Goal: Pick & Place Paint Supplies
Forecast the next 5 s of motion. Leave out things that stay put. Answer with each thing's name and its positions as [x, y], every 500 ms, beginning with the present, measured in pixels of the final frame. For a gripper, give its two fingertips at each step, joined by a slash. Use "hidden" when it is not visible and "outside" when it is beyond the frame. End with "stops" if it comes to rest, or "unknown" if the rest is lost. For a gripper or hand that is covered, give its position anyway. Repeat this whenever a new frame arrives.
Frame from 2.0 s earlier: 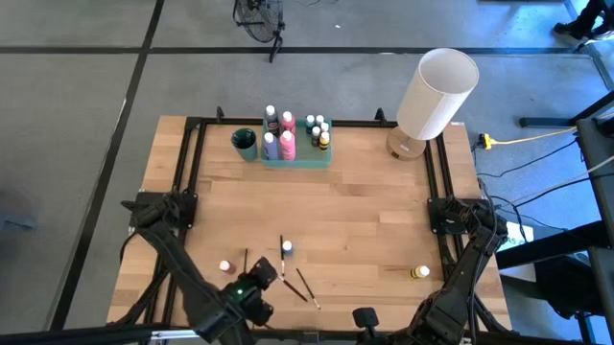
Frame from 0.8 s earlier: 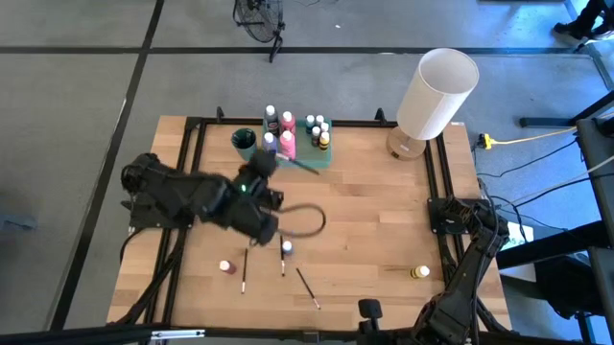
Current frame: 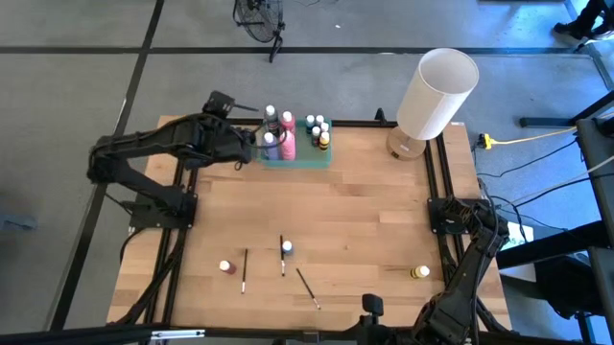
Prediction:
black paintbrush: [240, 106] [238, 122] hidden hidden hidden hidden hidden hidden hidden [241, 145] [241, 145]
robot's left gripper: [218, 100]/[217, 100] [206, 106]/[206, 106] [222, 117]/[221, 117] [230, 122]/[229, 122] [231, 126]/[229, 127] [231, 127]/[229, 128] [235, 128]/[234, 129] [232, 153]/[230, 156] [227, 188]/[221, 196] [216, 203]/[213, 213] [215, 230]/[216, 240]
robot's right gripper: outside/[341, 334] outside/[339, 333] [339, 343]/[339, 329] [334, 341]/[335, 326] [334, 340]/[335, 326] [334, 340]/[335, 325] [334, 340]/[335, 325] [334, 340]/[335, 326] [335, 339]/[335, 325] [335, 337]/[335, 323] [334, 331]/[333, 318]

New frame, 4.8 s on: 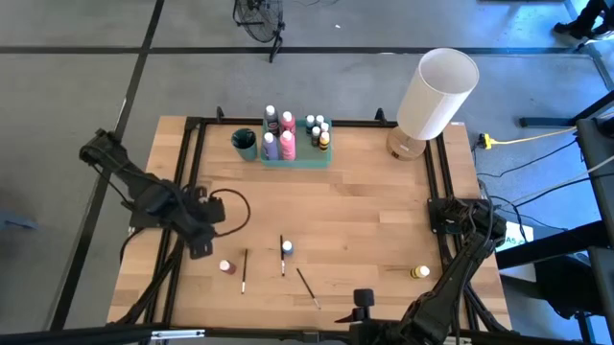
robot's left gripper: [216, 223]/[217, 234] [210, 244]/[211, 255] [208, 264]/[207, 275] [214, 264]/[212, 275] [213, 263]/[212, 275] [214, 259]/[213, 277] [223, 248]/[222, 267] [222, 255]/[220, 274] [224, 259]/[221, 277] [226, 258]/[224, 276] [225, 263]/[221, 282]
robot's right gripper: [336, 335]/[336, 321] [330, 326]/[330, 312] stops

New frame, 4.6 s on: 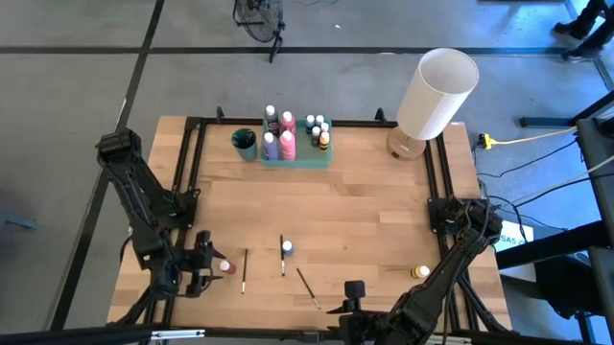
small red paint bottle: [227, 267] [227, 268] [227, 269] [228, 269] [228, 267] [229, 265] hidden hidden hidden hidden [280, 266]
robot's left gripper: [226, 259]/[223, 277] [225, 263]/[222, 281] [226, 261]/[224, 279] [230, 259]/[228, 277] [231, 257]/[230, 275] [233, 259]/[232, 270] [231, 265]/[230, 274] [227, 259]/[227, 268] [253, 251]/[251, 261] [267, 257]/[263, 266] [286, 261]/[283, 271]
robot's right gripper: [328, 326]/[327, 312] [328, 326]/[327, 312] [328, 326]/[327, 312] [328, 326]/[327, 312] [328, 326]/[327, 312] [323, 333]/[323, 319] [321, 332]/[321, 318] [313, 315]/[314, 301] [291, 293]/[293, 280] [284, 289]/[288, 269] [281, 284]/[285, 260]

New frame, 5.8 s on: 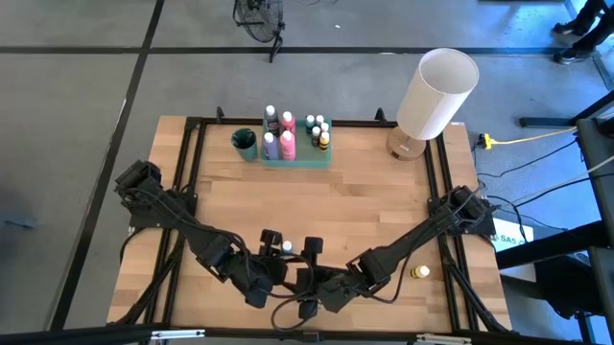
robot's right gripper: [279, 279]/[281, 259] [279, 276]/[281, 259] [278, 273]/[280, 260] [279, 273]/[280, 264] [282, 276]/[283, 268] [282, 276]/[283, 268] [278, 280]/[280, 261] [274, 281]/[275, 265] [273, 285]/[273, 270] stops

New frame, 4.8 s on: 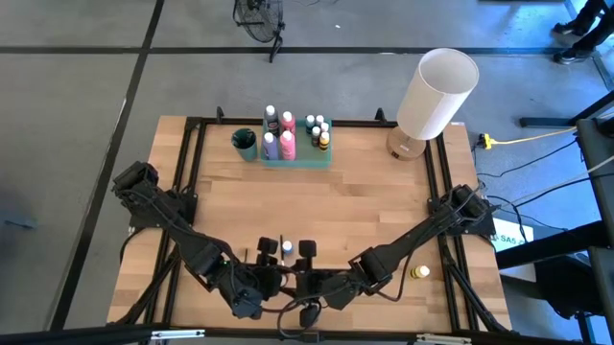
small red paint bottle: [284, 279] [284, 279] [286, 279] [314, 267] [339, 247] [330, 209] [326, 185] [326, 165] [325, 145] stops
robot's left gripper: [288, 273]/[285, 284] [287, 274]/[285, 285] [288, 273]/[285, 286] [286, 266]/[284, 279] [276, 252]/[276, 265] [270, 250]/[271, 264] [260, 267]/[262, 279] [257, 266]/[259, 278] [264, 203]/[269, 213] [262, 163]/[265, 170] [268, 167]/[270, 173]
robot's right gripper: [274, 282]/[275, 269] [275, 280]/[275, 270] [276, 282]/[277, 272] [303, 269]/[306, 260] [330, 250]/[334, 241] [332, 205]/[338, 197] [307, 185]/[311, 177] [305, 156]/[309, 150] [321, 141]/[326, 136] stops

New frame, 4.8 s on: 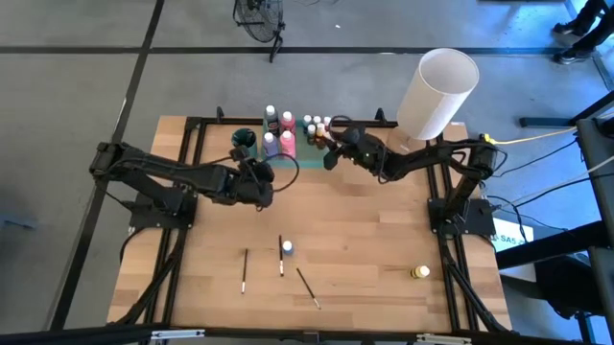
robot's left gripper: [264, 163]/[267, 169] [269, 172]/[271, 177] [269, 168]/[271, 173] [273, 170]/[275, 176] [273, 171]/[275, 176] [271, 171]/[273, 177] [264, 181]/[265, 187] [254, 203]/[255, 209] [246, 229]/[247, 235] [241, 231]/[247, 243] [237, 252]/[249, 256]
robot's right gripper: [323, 136]/[327, 131] [320, 141]/[324, 136] [322, 143]/[327, 139] [323, 142]/[327, 138] [322, 143]/[332, 134] [317, 143]/[328, 132] [335, 183]/[340, 167] [341, 229]/[339, 211] [337, 230]/[335, 212] [336, 230]/[334, 211] [330, 217]/[328, 197]

